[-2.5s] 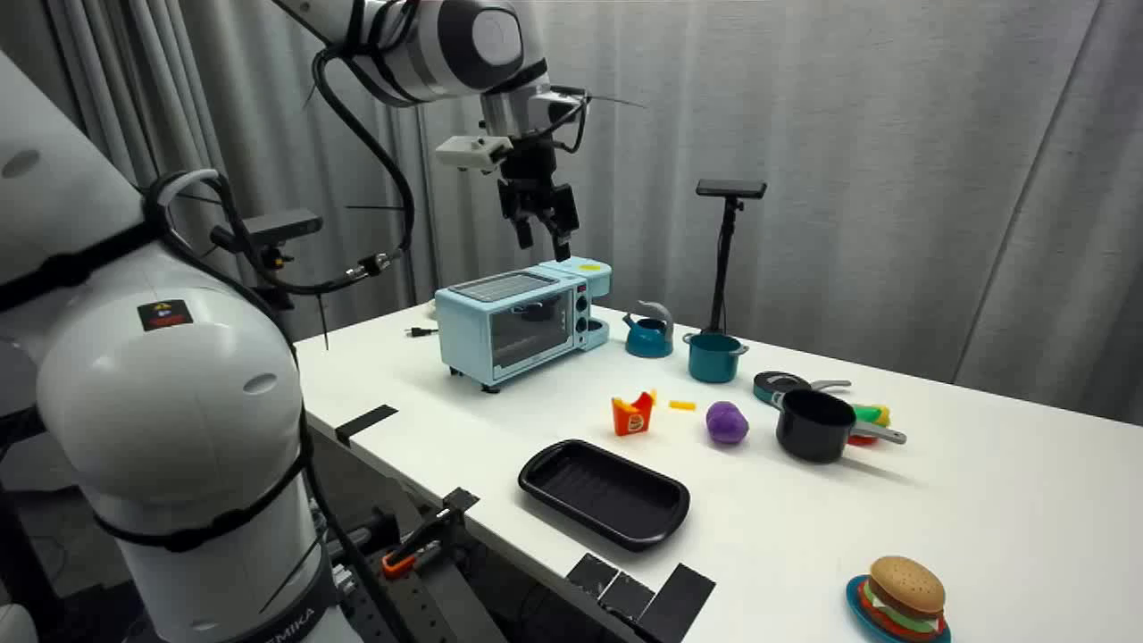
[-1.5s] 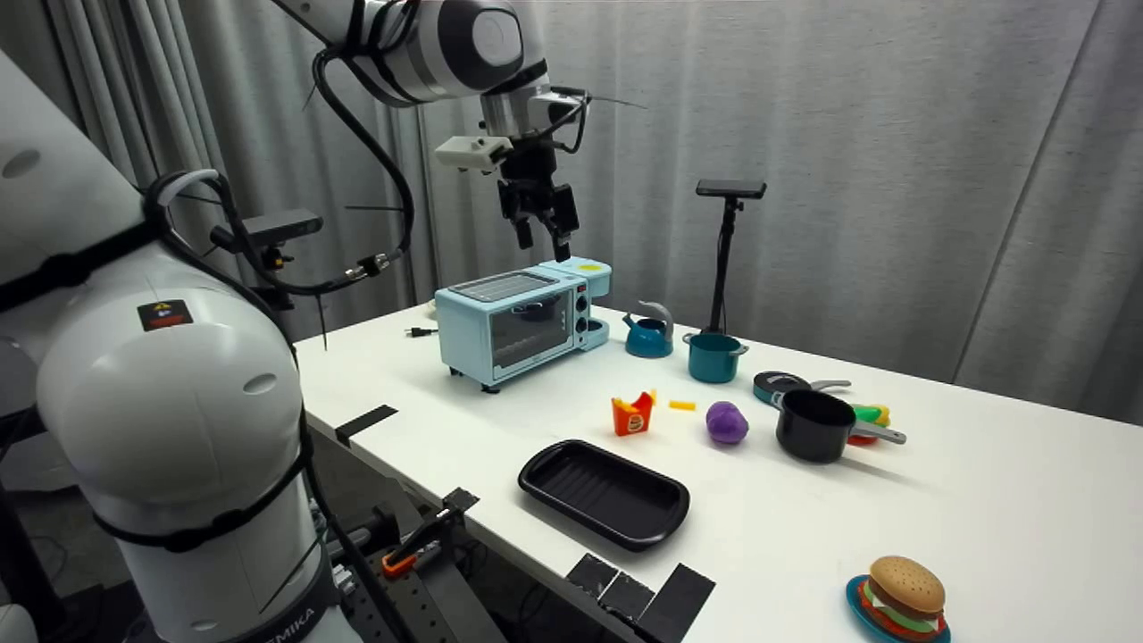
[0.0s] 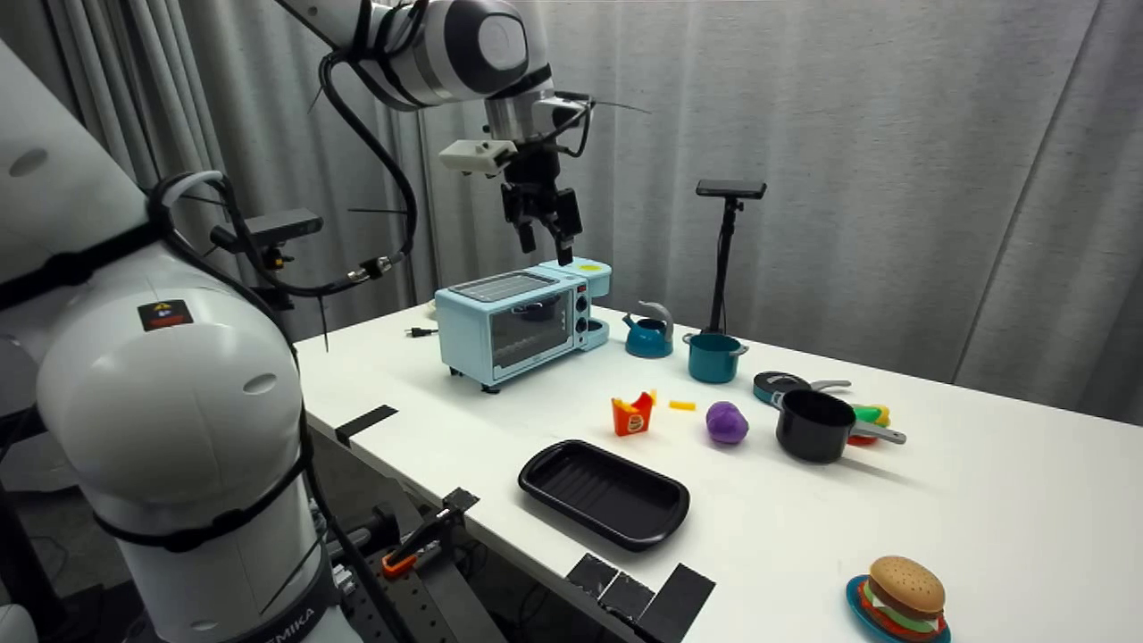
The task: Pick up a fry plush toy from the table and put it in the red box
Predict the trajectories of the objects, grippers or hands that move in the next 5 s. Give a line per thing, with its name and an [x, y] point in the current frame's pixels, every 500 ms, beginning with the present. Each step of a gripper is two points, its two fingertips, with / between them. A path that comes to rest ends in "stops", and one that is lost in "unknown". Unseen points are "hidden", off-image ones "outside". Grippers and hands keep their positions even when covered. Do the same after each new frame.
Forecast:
black robot gripper: [529, 250]/[566, 264] [557, 268]/[594, 282] [579, 295]/[615, 311] [611, 313]/[647, 329] [622, 317]/[657, 333] [632, 322]/[668, 337] [641, 330]/[676, 345] [648, 347]/[679, 365] [663, 361]/[689, 380] [671, 373]/[694, 392] [662, 386]/[684, 407]

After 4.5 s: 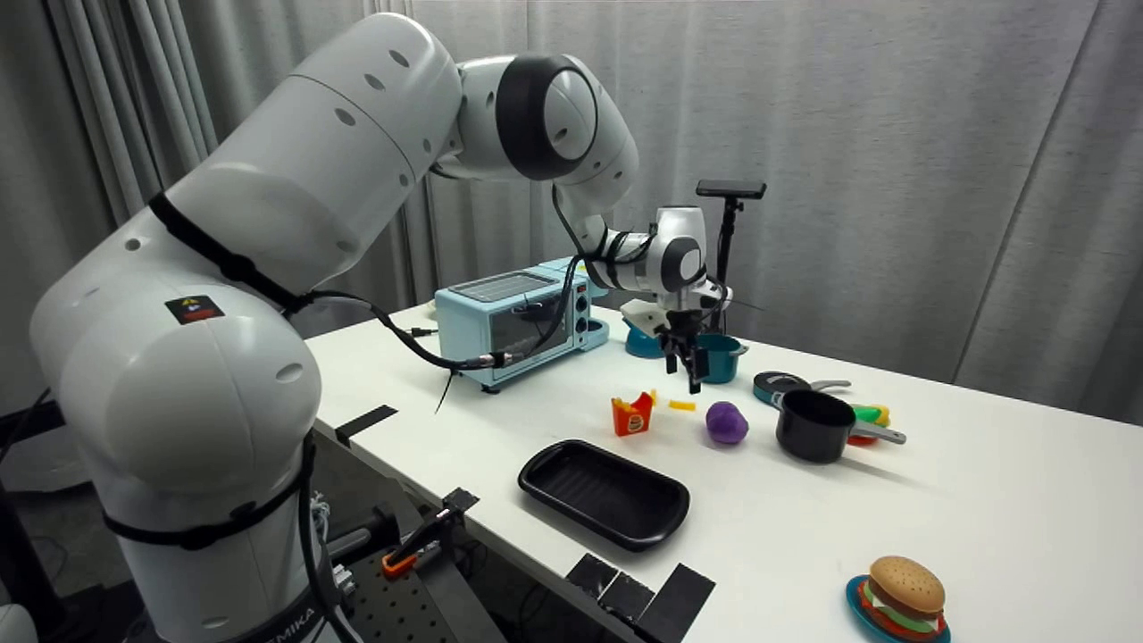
yellow plush fry: [682, 405] [682, 405] [682, 405] [682, 405] [682, 404] [685, 388] [680, 361] [669, 350] [662, 355] [658, 367] [652, 377]
black robot gripper: [672, 373]/[695, 393] [661, 387]/[683, 408] [668, 395]/[687, 416] [678, 400]/[690, 414] [685, 401]/[690, 408] [690, 385]/[694, 390] [686, 358]/[690, 363] [675, 348]/[680, 351] [667, 353]/[673, 357] [664, 363]/[669, 369] [657, 374]/[663, 379]

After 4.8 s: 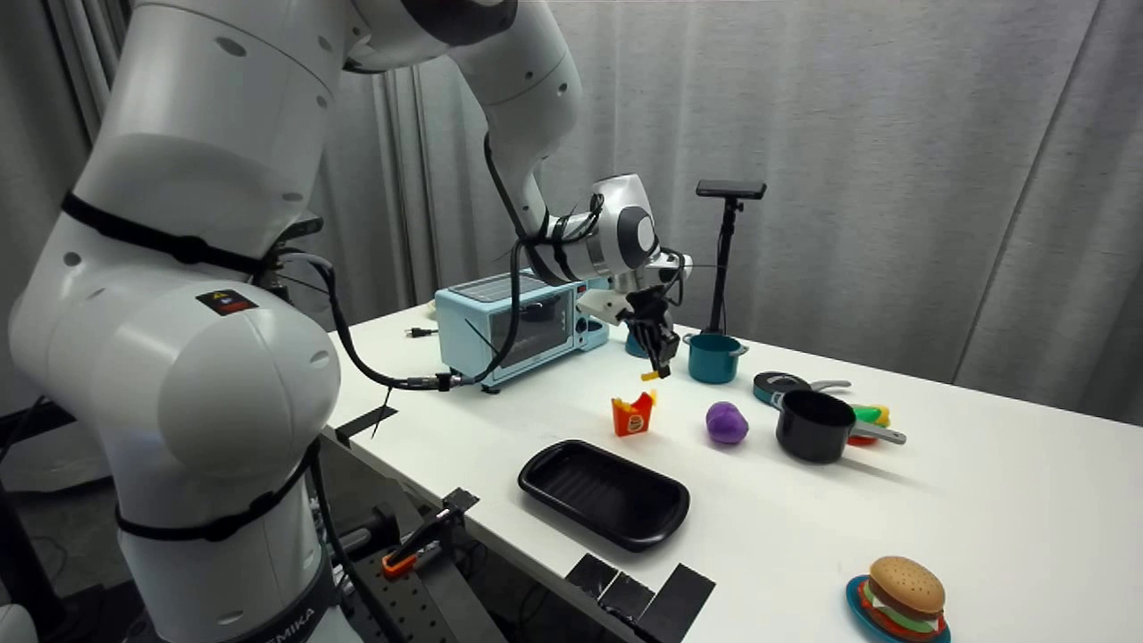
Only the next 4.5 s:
yellow plush fry: [654, 375] [649, 381] [645, 384] [648, 384] [646, 388] [643, 397] stops
black robot gripper: [659, 372]/[664, 377] [655, 377]/[660, 381] [651, 380]/[656, 384] [653, 382]/[658, 385] [650, 384]/[656, 388] [637, 383]/[657, 391] [629, 377]/[664, 389] [632, 367]/[666, 379] [632, 361]/[668, 373] [632, 355]/[669, 367]

